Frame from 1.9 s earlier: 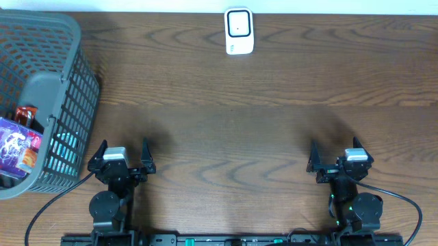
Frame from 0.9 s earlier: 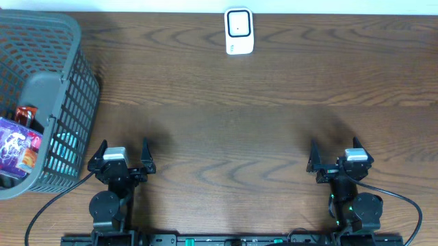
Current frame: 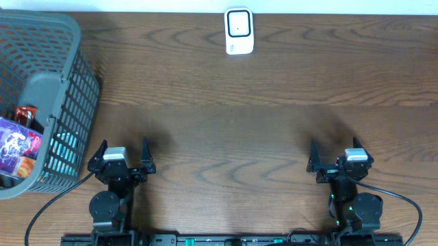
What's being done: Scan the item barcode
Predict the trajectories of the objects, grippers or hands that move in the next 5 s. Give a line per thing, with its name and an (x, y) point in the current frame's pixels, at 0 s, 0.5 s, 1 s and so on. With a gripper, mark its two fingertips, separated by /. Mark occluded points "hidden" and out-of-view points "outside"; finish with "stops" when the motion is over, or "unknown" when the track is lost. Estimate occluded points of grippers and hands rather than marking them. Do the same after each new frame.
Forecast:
purple package: (16, 148) (16, 148) (16, 148) (16, 148) (16, 148) (16, 148) (16, 148) (16, 148) (16, 147) (14, 131) (25, 60)
left gripper: (105, 140)/(145, 138) (130, 138)/(163, 141) (121, 126)/(154, 148) (60, 87)/(98, 90) (20, 56)/(53, 69) (2, 64)/(32, 81) (3, 89)/(31, 101) (10, 109)/(37, 114) (14, 123)/(38, 125) (12, 110)/(31, 113) (20, 57)/(40, 66)

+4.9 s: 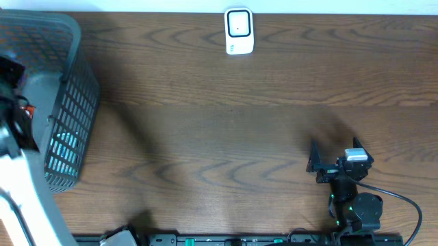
purple package: (5, 72) (133, 46) (228, 81) (248, 94) stops
teal packet: (62, 153) hidden (62, 153) (62, 153) (62, 153) (62, 153) (64, 154) (67, 156) (69, 157) (85, 141) (123, 103)
left gripper: (0, 64)/(19, 70) (130, 50)/(146, 69) (231, 73)/(233, 96) (241, 70)/(238, 96) (81, 56)/(96, 75) (19, 82)/(40, 95) (34, 112)/(52, 122) (45, 134)/(60, 142) (56, 142)/(69, 147) (78, 129)/(85, 135) (120, 90)/(122, 101)

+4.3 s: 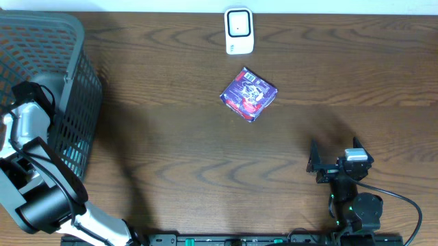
teal packet: (70, 156) (108, 118) (146, 80) (188, 63) (192, 77) (197, 91) (199, 96) stops
left gripper: (61, 144)/(70, 148) (103, 105)/(107, 115) (145, 67)/(145, 81) (196, 48)/(192, 64) (191, 44)/(189, 63) (186, 39)/(187, 61) (91, 35)/(100, 56) (28, 104)/(45, 116) (28, 147)/(45, 152) (30, 157)/(44, 159) (30, 157)/(44, 160)

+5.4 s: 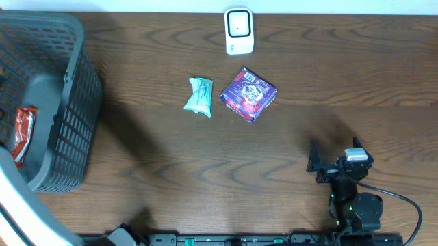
grey plastic basket: (47, 103) (47, 103) (47, 103) (47, 103) (47, 103) (32, 103) (19, 103) (18, 103) (18, 103) (19, 103) (22, 103)
small orange packet: hidden hidden (208, 78) (222, 113) (220, 131) stops
left gripper: outside outside (209, 62)/(209, 81) (207, 64)/(209, 86) (148, 61)/(158, 91) (84, 68)/(97, 90) (32, 70)/(47, 87) (22, 59)/(37, 78) (0, 72)/(13, 82) (0, 92)/(10, 101) (0, 90)/(13, 98)

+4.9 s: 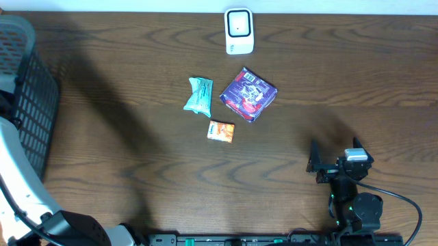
grey plastic basket: (22, 103) (21, 104) (20, 105) (20, 105) (23, 106) (28, 106) (31, 106) (33, 106) stops
left gripper: (0, 92)/(14, 100) (0, 83)/(10, 90) (0, 74)/(7, 80) (0, 86)/(7, 90) (1, 89)/(14, 91) (6, 90)/(23, 92) (12, 91)/(30, 92) (9, 102)/(26, 104) (4, 117)/(21, 120) (1, 125)/(18, 130) (9, 109)/(23, 116)

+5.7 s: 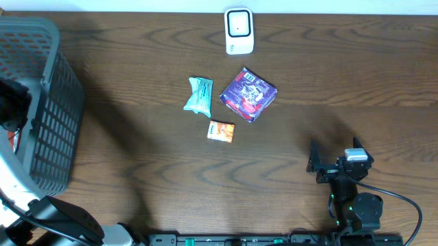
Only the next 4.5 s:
red snack bar: (9, 141) (12, 142) (13, 142) (13, 142) (14, 144) (15, 147) (30, 134) (66, 103) (102, 72) (149, 79)
left gripper: (19, 85)/(31, 97) (31, 87)/(43, 98) (7, 97)/(16, 105) (7, 110)/(21, 117) (13, 125)/(31, 130) (15, 137)/(31, 140) (31, 127)/(40, 131) (69, 96)/(73, 104) (106, 64)/(105, 77) (153, 68)/(152, 78)

